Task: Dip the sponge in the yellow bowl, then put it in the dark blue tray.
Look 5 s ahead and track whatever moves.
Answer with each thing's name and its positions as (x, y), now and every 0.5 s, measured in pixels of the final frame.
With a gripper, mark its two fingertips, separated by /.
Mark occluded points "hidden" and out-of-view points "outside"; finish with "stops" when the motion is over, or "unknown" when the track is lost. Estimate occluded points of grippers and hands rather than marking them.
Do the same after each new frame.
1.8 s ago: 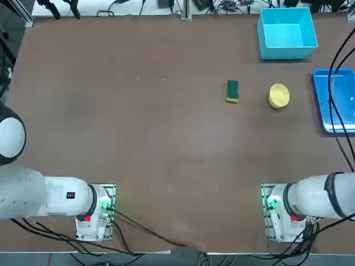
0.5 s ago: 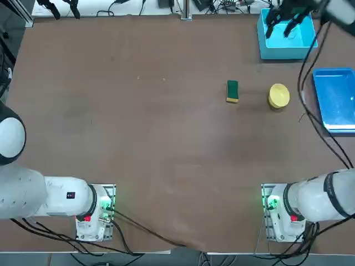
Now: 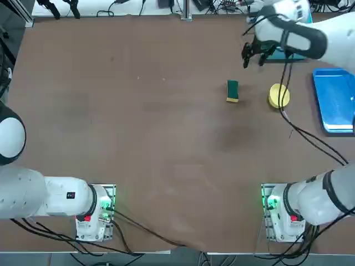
green and yellow sponge: (232, 91) (232, 91) (232, 91) (232, 91) (233, 92) (233, 92) (233, 92) (232, 91) (232, 90) (240, 85) (263, 81)
right gripper: (245, 68)/(261, 65) (233, 80)/(247, 79) (226, 88)/(240, 88) (226, 92)/(239, 91) (226, 94)/(240, 93) (226, 95)/(240, 94) (226, 96)/(239, 95) (227, 95)/(237, 95) (227, 94)/(237, 94) (234, 89)/(245, 89) (256, 86)/(268, 86)

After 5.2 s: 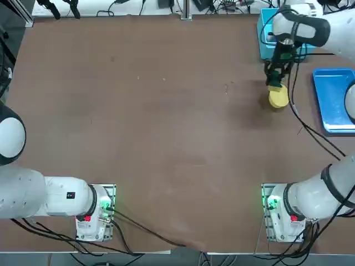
green and yellow sponge: (275, 80) (280, 91) (283, 98) (283, 97) (283, 96) (284, 95) (283, 96) stops
right gripper: (267, 84)/(280, 85) (272, 95)/(285, 95) (275, 101)/(287, 102) (275, 101)/(288, 102) (276, 99)/(288, 100) (276, 99)/(288, 99) (275, 100)/(287, 101) stops

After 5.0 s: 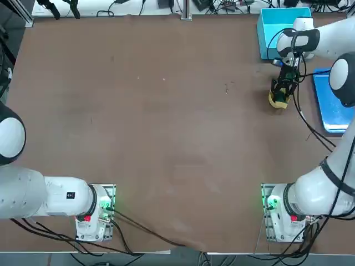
green and yellow sponge: (282, 98) (283, 95) (288, 84) (309, 87) (329, 89) (350, 91) (346, 94) (343, 97) stops
right gripper: (274, 101)/(286, 102) (275, 99)/(287, 99) (280, 89)/(292, 89) (301, 91)/(313, 91) (322, 94)/(334, 94) (343, 96)/(354, 96) (340, 98)/(351, 98) (338, 99)/(348, 100) (338, 85)/(351, 85) (341, 44)/(353, 44) (325, 21)/(345, 20)

